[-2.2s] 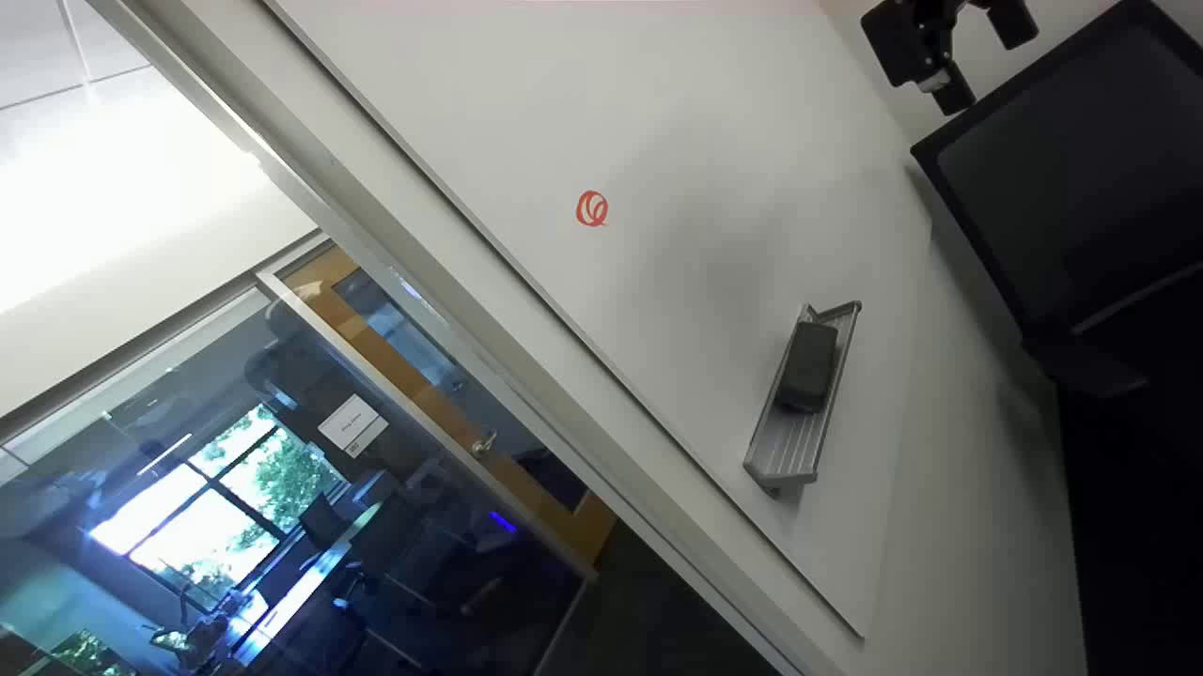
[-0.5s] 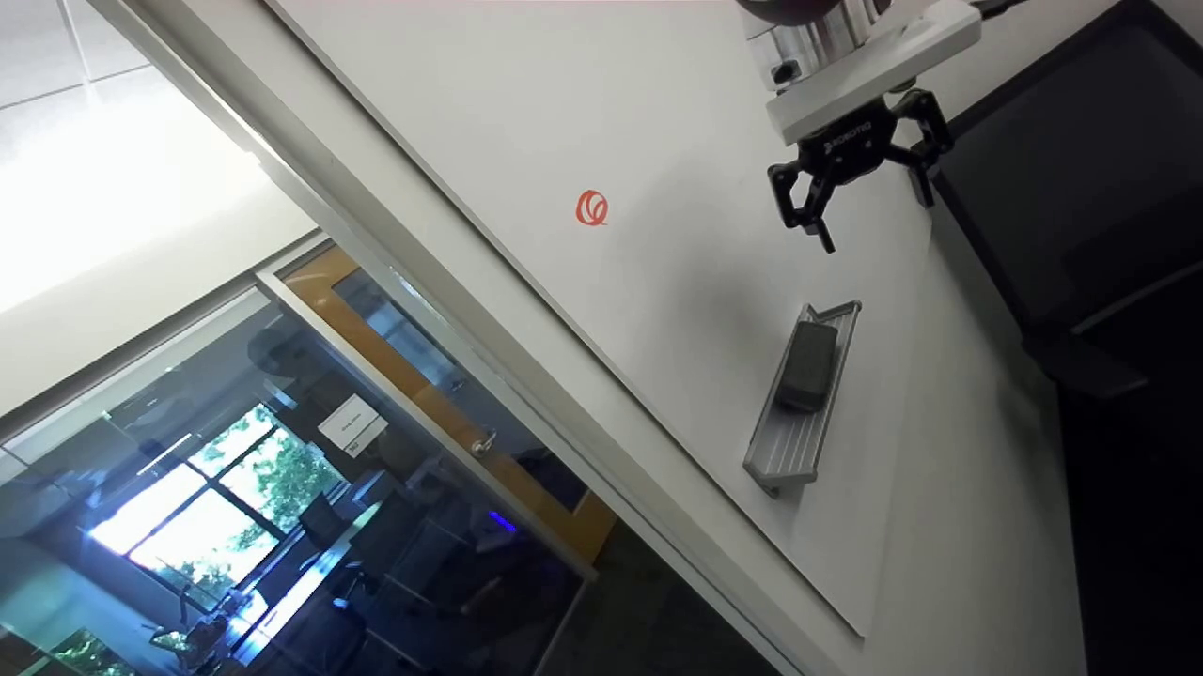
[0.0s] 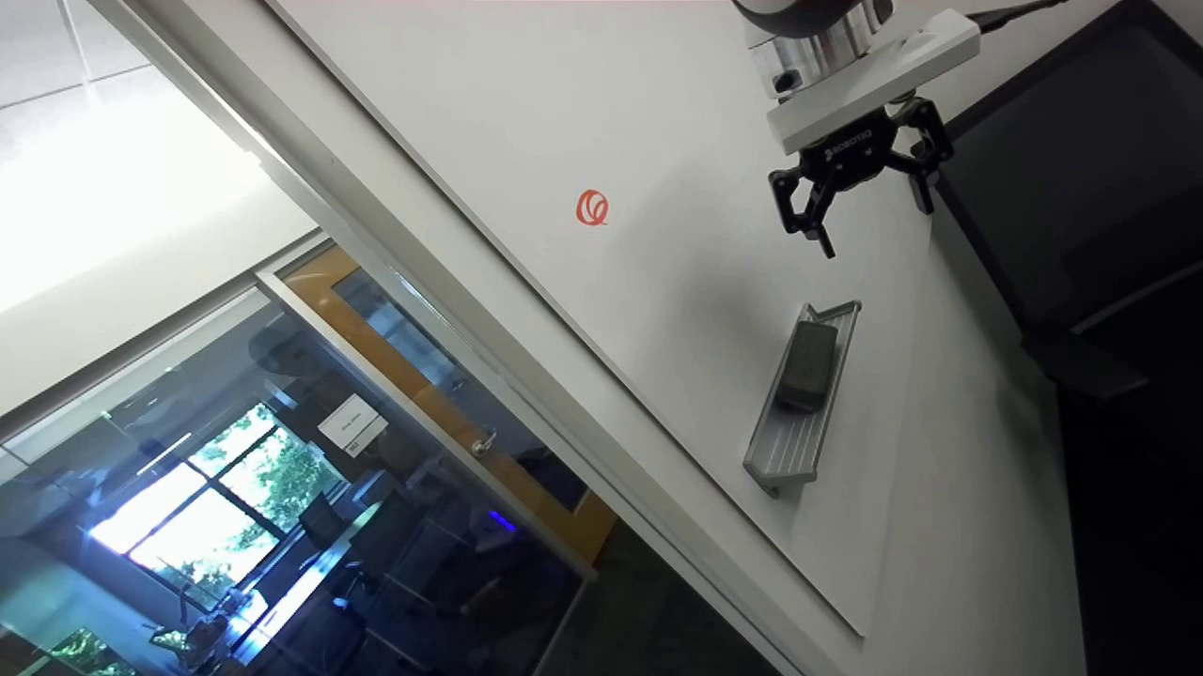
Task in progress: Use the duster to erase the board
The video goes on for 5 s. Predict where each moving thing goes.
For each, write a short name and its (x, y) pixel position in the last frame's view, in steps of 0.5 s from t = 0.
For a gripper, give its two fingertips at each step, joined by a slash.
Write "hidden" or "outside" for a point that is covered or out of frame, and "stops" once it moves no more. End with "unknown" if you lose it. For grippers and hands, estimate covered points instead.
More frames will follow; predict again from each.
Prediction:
gripper: (917, 212)/(830, 252) (882, 237)/(794, 255) (876, 287)/(786, 281) (882, 311)/(791, 302) (879, 305)/(788, 298) (867, 302)/(778, 297) (874, 311)/(787, 309) (864, 308)/(778, 305) (849, 313)/(766, 310) (853, 326)/(773, 322) (838, 322)/(768, 314)

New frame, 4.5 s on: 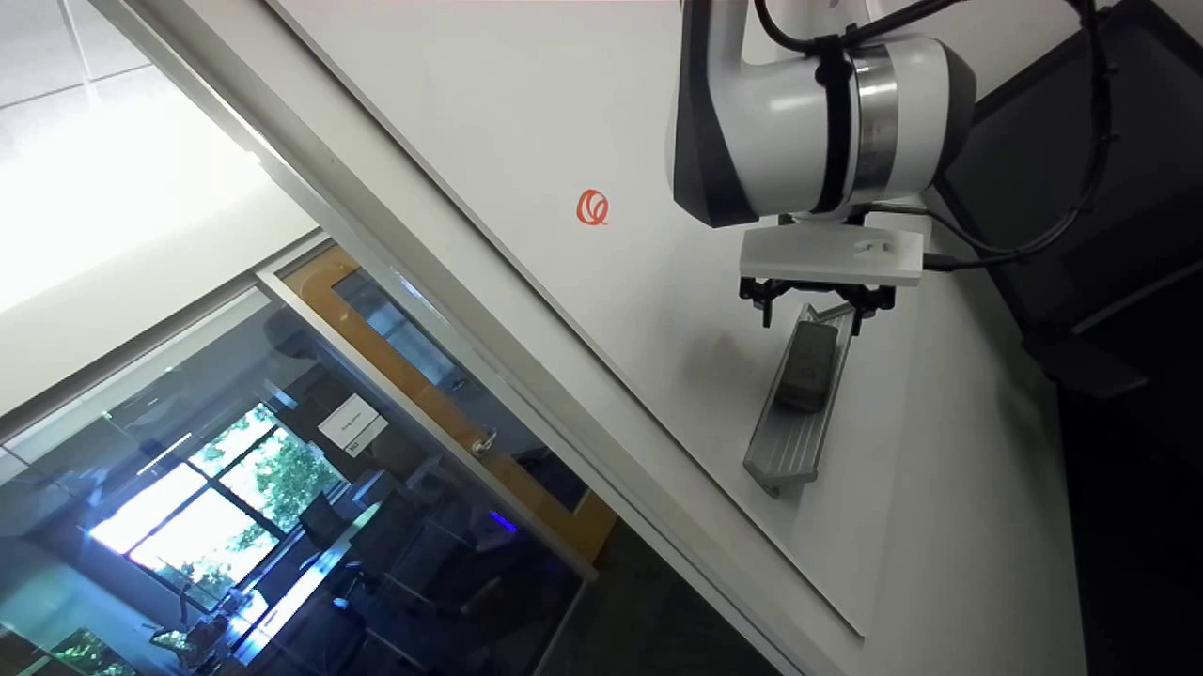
black duster: (808, 366) (808, 366) (808, 366) (808, 366) (810, 366) (812, 366) (812, 355) (772, 294) (734, 234) (690, 177) (637, 144)
gripper: (852, 326)/(772, 321) (838, 322)/(769, 314) (854, 329)/(783, 322) (853, 339)/(786, 332) (852, 350)/(795, 343) (845, 351)/(804, 345) (843, 337)/(802, 332) (815, 306)/(775, 300) (760, 226)/(725, 213) (714, 172)/(681, 153) (654, 144)/(618, 113)

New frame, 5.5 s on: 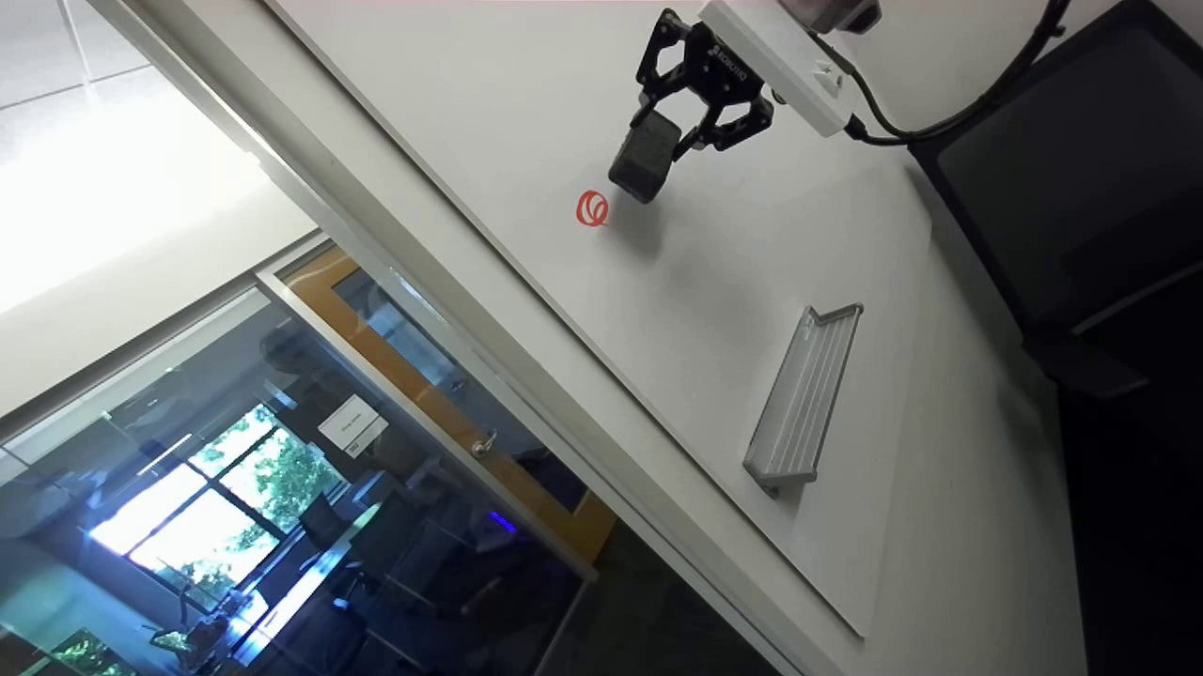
black duster: (645, 156) (642, 178) (630, 169) (608, 163) (603, 173) (602, 192) (611, 231) (619, 257) (615, 247) (601, 227) (595, 220)
gripper: (673, 157)/(637, 129) (673, 176)/(636, 152) (657, 163)/(621, 138) (634, 166)/(599, 140) (632, 170)/(597, 144) (632, 190)/(596, 163) (644, 237)/(606, 212) (652, 256)/(614, 232) (649, 246)/(611, 224) (628, 215)/(590, 193) (618, 213)/(579, 188)

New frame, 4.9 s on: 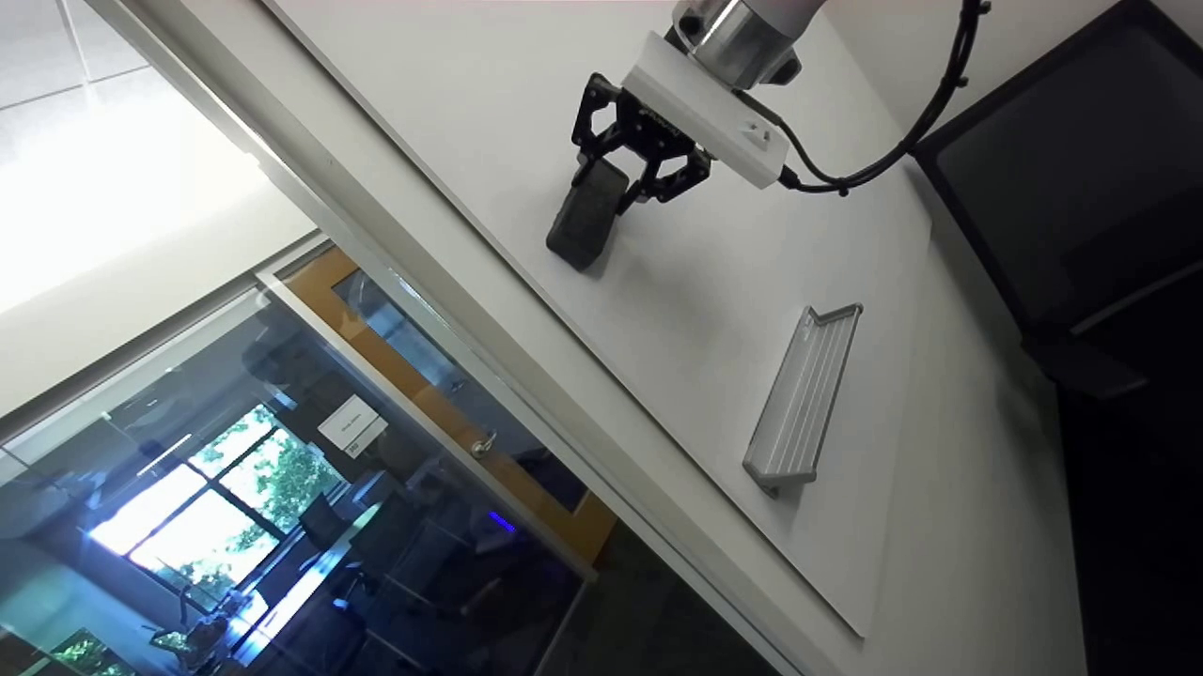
black duster: (586, 214) (618, 235) (692, 260) (769, 285) (805, 299) (813, 316) (815, 334) (811, 345) (806, 351) stops
gripper: (619, 210)/(580, 186) (650, 230)/(607, 210) (742, 242)/(698, 228) (822, 275)/(775, 266) (836, 283)/(789, 276) (843, 298)/(797, 292) (848, 328)/(804, 323) (840, 337)/(798, 331) (835, 340)/(793, 333) stops

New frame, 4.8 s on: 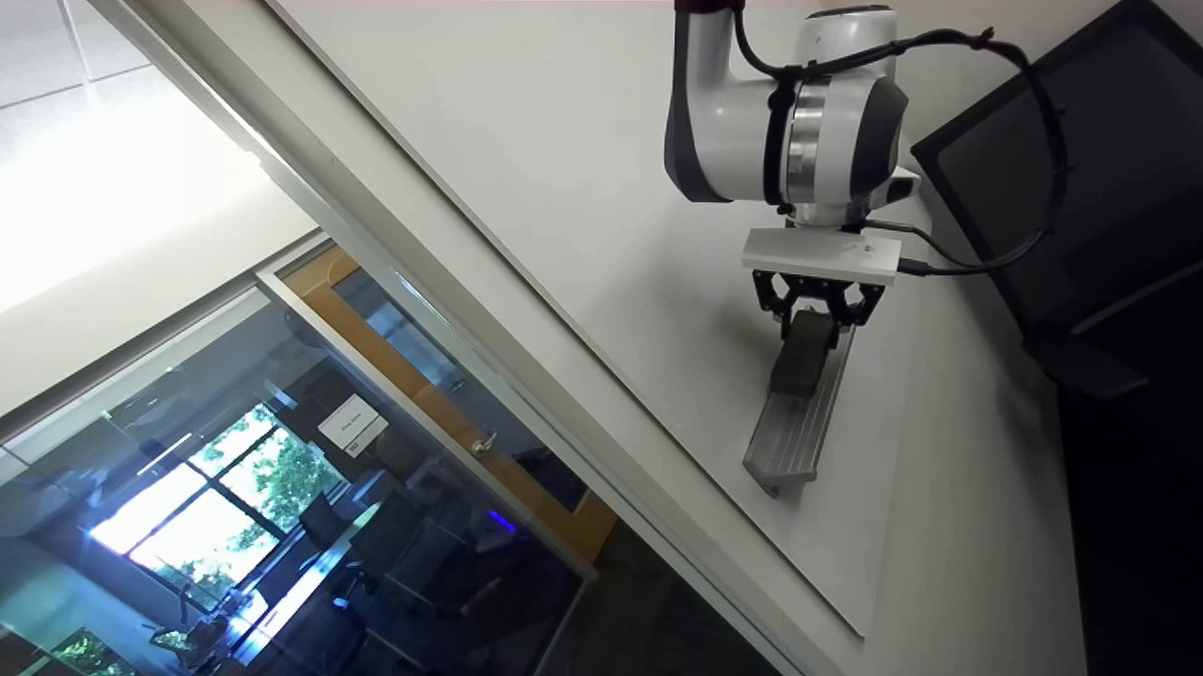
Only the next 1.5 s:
gripper: (834, 342)/(789, 335) (833, 342)/(781, 334) (832, 334)/(777, 326) (878, 296)/(797, 293)

